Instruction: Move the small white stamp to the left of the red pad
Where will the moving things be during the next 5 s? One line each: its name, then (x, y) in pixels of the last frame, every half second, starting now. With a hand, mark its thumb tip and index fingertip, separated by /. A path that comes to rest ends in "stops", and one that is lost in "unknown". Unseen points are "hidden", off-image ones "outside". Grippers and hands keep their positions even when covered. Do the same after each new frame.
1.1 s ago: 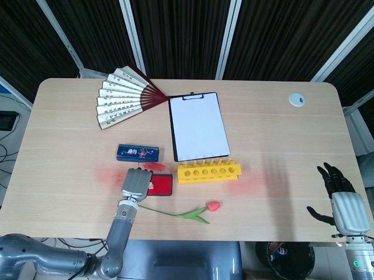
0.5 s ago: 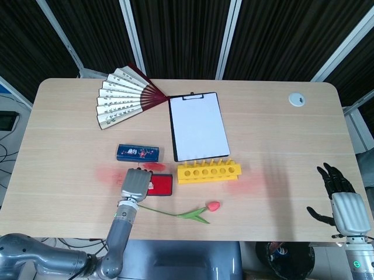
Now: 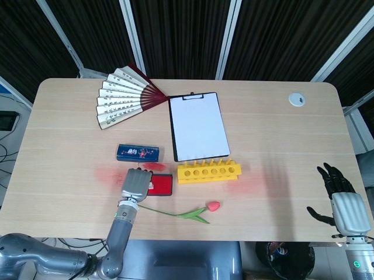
small white stamp: (148, 186) (149, 185) (150, 184) (152, 185) (151, 185) (150, 185) (151, 185) (150, 184) (148, 184) (139, 180) (124, 179)
left robot hand: (146, 189)/(151, 178) (146, 188)/(151, 177) (147, 187)/(152, 177) (150, 189)/(154, 180) (150, 188)/(154, 179) (148, 188)/(153, 180) (149, 188)/(153, 179) (148, 187)/(153, 178) (146, 187)/(151, 178) (137, 184)/(141, 175) (122, 183)/(125, 174)

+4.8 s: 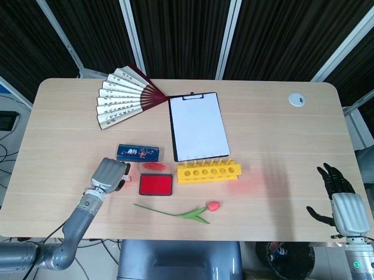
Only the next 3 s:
small white stamp: (126, 178) (122, 181) (121, 183) stops
left robot hand: (123, 181)/(127, 173) (120, 184)/(123, 176) (118, 186)/(122, 178) (118, 187)/(122, 178) (117, 187)/(121, 178) (116, 187)/(121, 177) (114, 190)/(121, 171)

